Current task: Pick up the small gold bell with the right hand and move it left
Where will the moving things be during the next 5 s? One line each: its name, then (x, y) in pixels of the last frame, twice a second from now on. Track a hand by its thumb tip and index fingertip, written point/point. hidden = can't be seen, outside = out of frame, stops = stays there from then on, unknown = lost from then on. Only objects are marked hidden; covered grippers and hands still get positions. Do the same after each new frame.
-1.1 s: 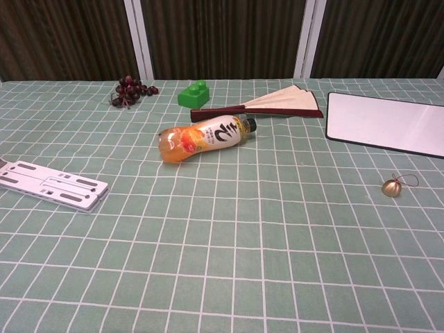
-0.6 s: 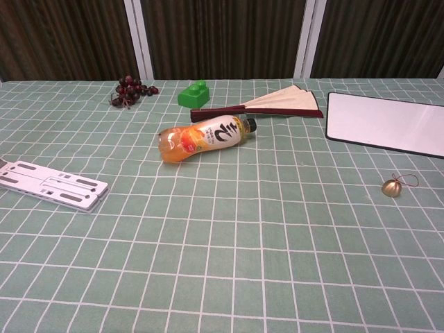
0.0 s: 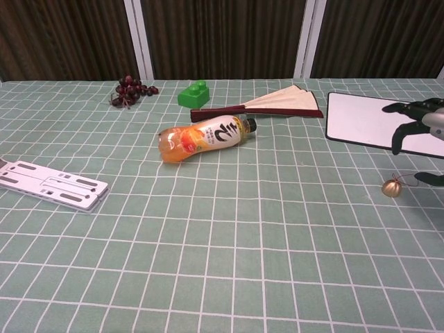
small gold bell with red loop: (392, 188) (392, 188) (392, 188) (391, 188) (392, 188) (393, 187) (393, 180) (387, 164) (366, 153) (364, 160) (359, 168)
right robot hand: (416, 176)/(395, 153) (406, 182)/(393, 169) (401, 183)/(393, 173) (397, 183)/(393, 176) (397, 182)/(395, 177) (399, 179)/(397, 176) (399, 171)/(396, 168) (394, 154)/(390, 151) (372, 143)/(368, 140) (369, 149)/(365, 146) (363, 158)/(359, 155)

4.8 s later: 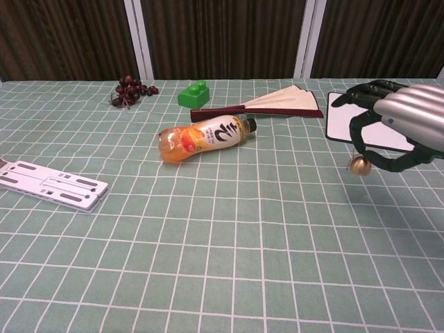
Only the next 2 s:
small gold bell with red loop: (360, 165) (357, 173) (348, 191) (348, 199) (348, 200)
right robot hand: (366, 154)/(362, 151) (358, 164)/(354, 161) (350, 181)/(347, 178) (354, 191)/(322, 155) outside

